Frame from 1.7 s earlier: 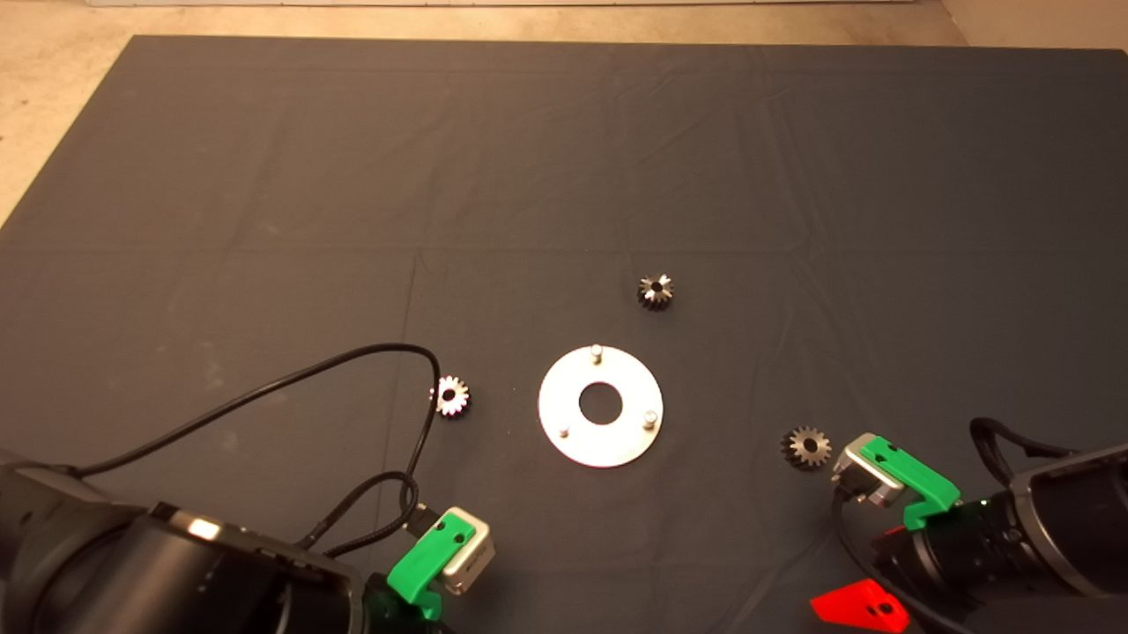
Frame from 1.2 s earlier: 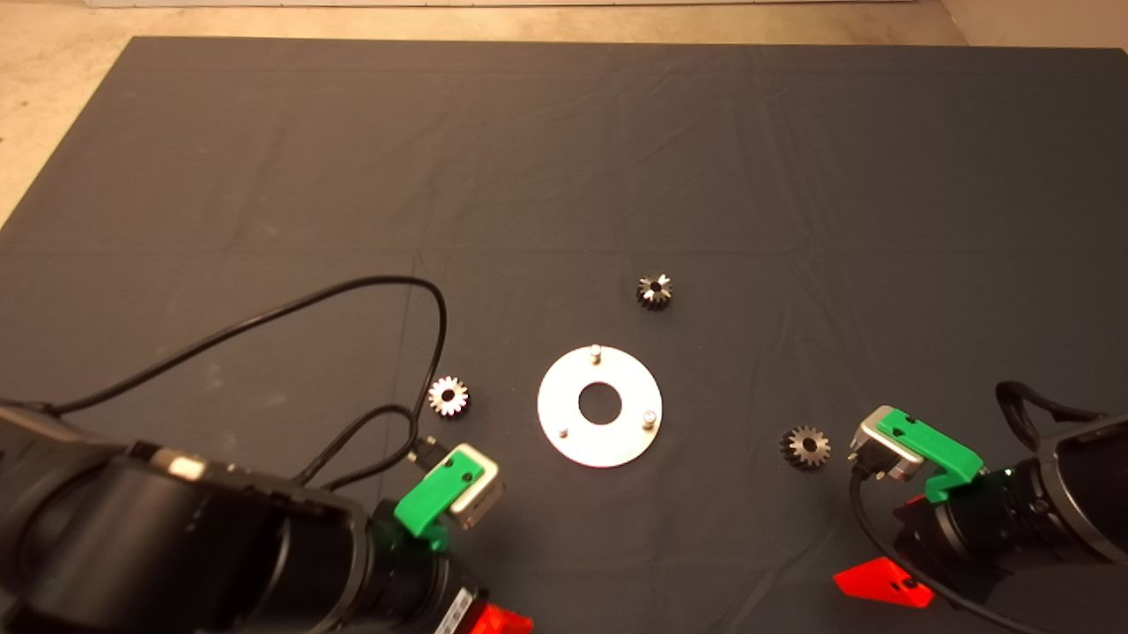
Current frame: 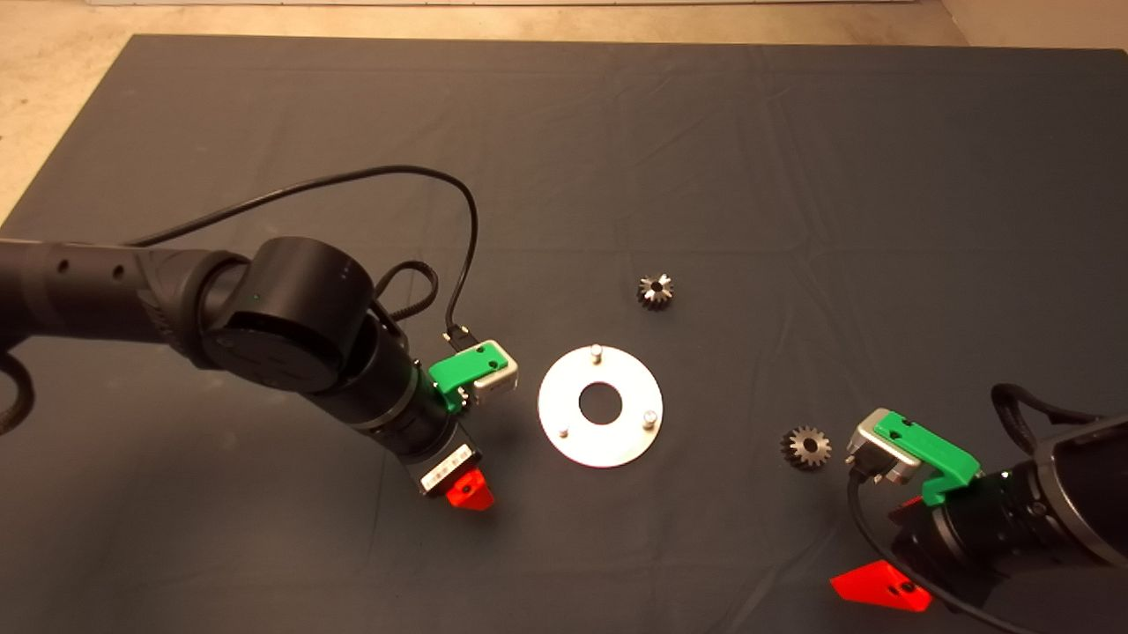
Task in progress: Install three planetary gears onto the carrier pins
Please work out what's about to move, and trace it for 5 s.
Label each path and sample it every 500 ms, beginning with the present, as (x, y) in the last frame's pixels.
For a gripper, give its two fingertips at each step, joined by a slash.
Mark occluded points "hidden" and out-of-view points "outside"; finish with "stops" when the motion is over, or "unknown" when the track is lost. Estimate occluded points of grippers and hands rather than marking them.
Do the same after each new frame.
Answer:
robot's left gripper: (433, 429)/(483, 496) (431, 419)/(475, 489) (432, 399)/(477, 464) (437, 381)/(479, 442) (441, 366)/(484, 427) (441, 371)/(484, 431) (435, 377)/(478, 435) (443, 390)/(483, 450) (444, 390)/(484, 449) (445, 389)/(483, 446) (452, 389)/(485, 439)
robot's right gripper: (842, 581)/(893, 522) (837, 582)/(886, 523) (837, 589)/(886, 530) (838, 596)/(886, 536) (839, 596)/(887, 537) (855, 591)/(907, 536) (856, 597)/(908, 542) stops

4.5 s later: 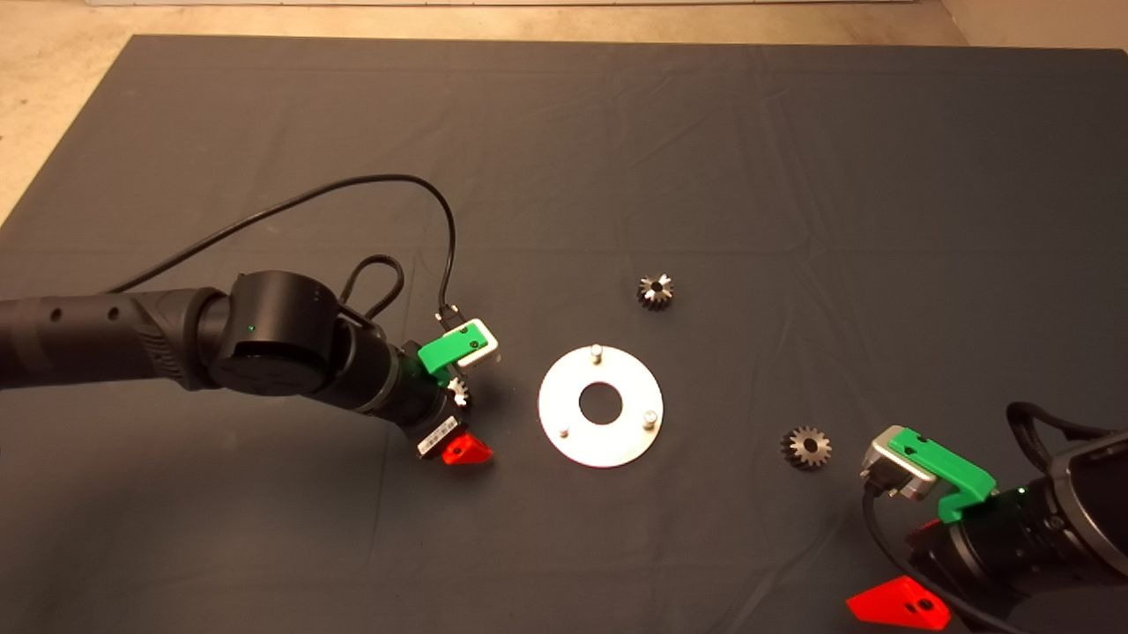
silver steel gear: (449, 396) (454, 396) (458, 399) (460, 401) (458, 403) (457, 405) (459, 407) (462, 410) stops
robot's left gripper: (444, 389)/(483, 447) (452, 389)/(486, 440) (457, 391)/(486, 436) (460, 386)/(488, 427) (460, 387)/(484, 427) (448, 399)/(469, 437) (452, 401)/(469, 433) (455, 404)/(472, 435) stops

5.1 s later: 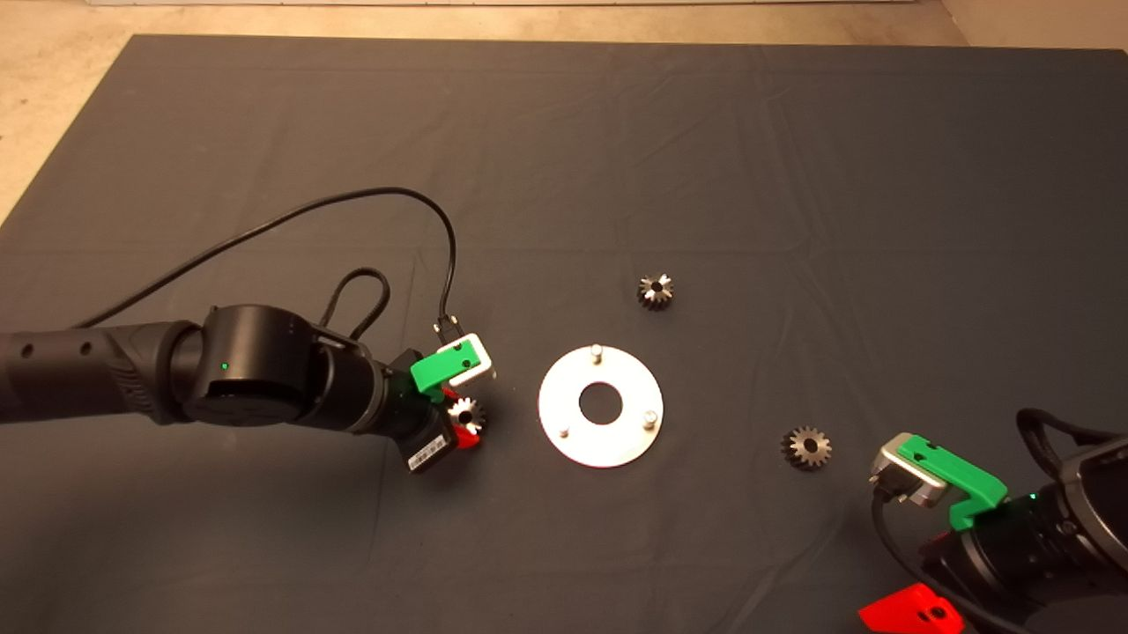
silver steel gear: (465, 417) (484, 428) (533, 439) (557, 436) (560, 423) (562, 416) (564, 424) stops
robot's left gripper: (461, 414)/(471, 437) (480, 430)/(489, 455) (535, 426)/(542, 454) (550, 418)/(557, 445) (553, 410)/(560, 435) (553, 403)/(560, 428) (555, 407)/(562, 432) (557, 420)/(564, 445) (564, 411)/(571, 436) stops
robot's right gripper: (871, 614)/(923, 559) (872, 615)/(923, 559) (872, 615)/(922, 559) (875, 615)/(924, 557) (884, 614)/(934, 558) (888, 614)/(939, 558) (895, 619)/(944, 562) (897, 621)/(947, 564) stops

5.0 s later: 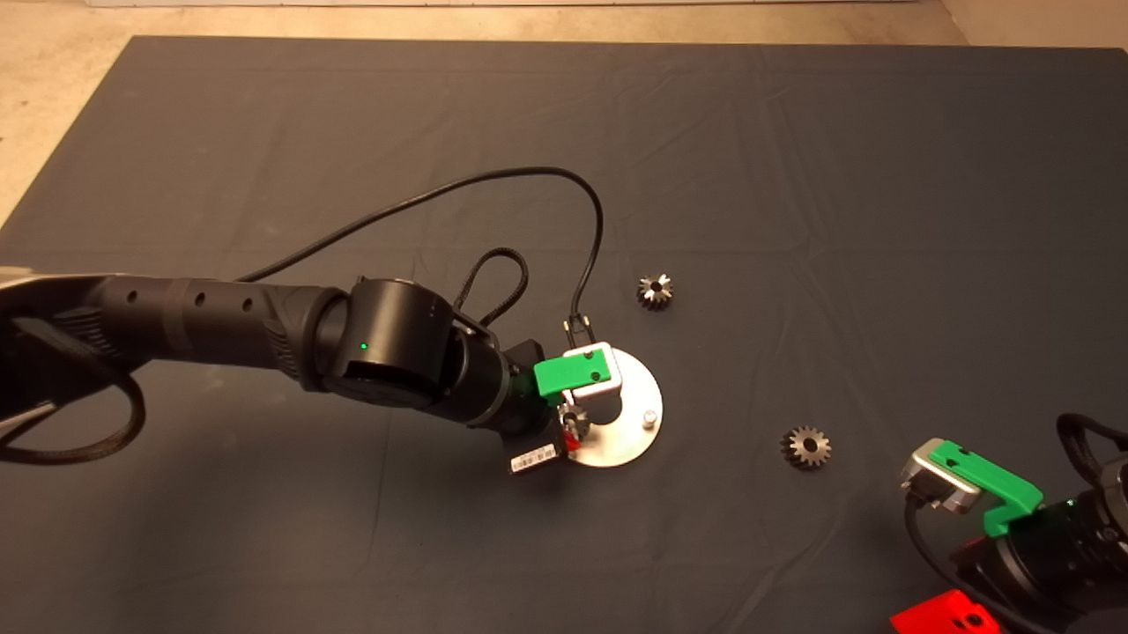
silver steel gear: (571, 421) (567, 419) (557, 419) (547, 420) stops
robot's left gripper: (563, 410)/(570, 435) (559, 409)/(566, 433) (544, 409)/(551, 433) (539, 410)/(546, 434) (538, 406)/(547, 438) (537, 404)/(548, 443) (468, 442)/(493, 483) (416, 504)/(456, 536) (430, 510)/(470, 546) (443, 514)/(482, 552) (452, 517)/(492, 557)
robot's right gripper: (903, 621)/(954, 566) (904, 622)/(954, 566) (904, 622)/(954, 566) (904, 622)/(953, 566) (904, 622)/(954, 566) (904, 621)/(954, 565) (905, 610)/(951, 549) (854, 523)/(898, 468) (792, 446)/(835, 389) (729, 386)/(770, 332) (693, 341)/(734, 290)

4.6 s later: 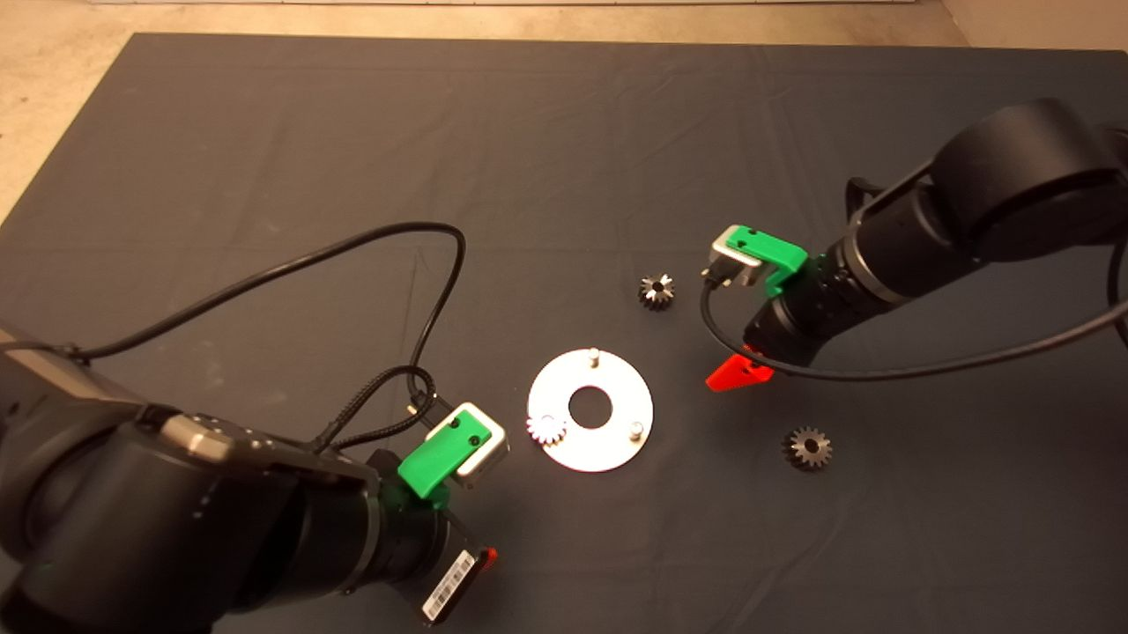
robot's right gripper: (716, 378)/(758, 325) (693, 338)/(733, 287) (668, 333)/(709, 287) (651, 335)/(691, 290) (646, 328)/(685, 284) (650, 323)/(688, 279) (650, 312)/(685, 272) (649, 311)/(679, 276) (651, 311)/(677, 281) (648, 323)/(669, 296) (643, 315)/(660, 292)

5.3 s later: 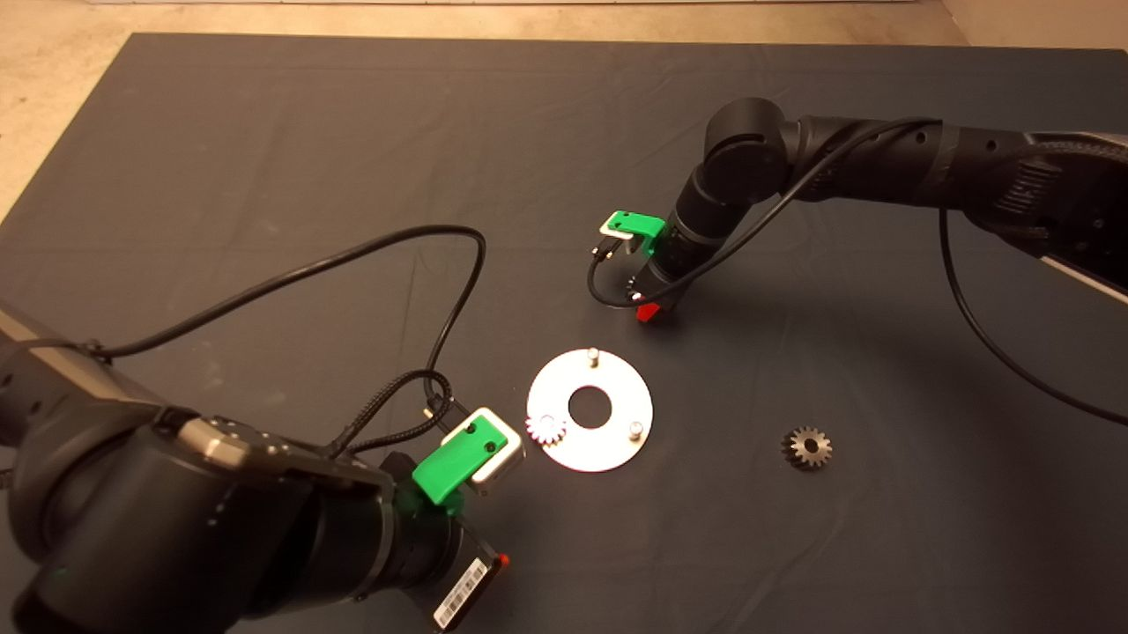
dark steel gear: (643, 291) (640, 291) (640, 291) (628, 293) (621, 294) (625, 296) (633, 300) (644, 302) (650, 301) (642, 307) (613, 326)
robot's right gripper: (642, 313)/(657, 293) (644, 311)/(655, 295) (643, 311)/(655, 294) (639, 309)/(652, 290) (620, 304)/(633, 283) (628, 306)/(639, 287) (634, 307)/(644, 289) (658, 319)/(667, 301) (671, 292)/(681, 272) (655, 320)/(665, 297) (610, 336)/(618, 311)

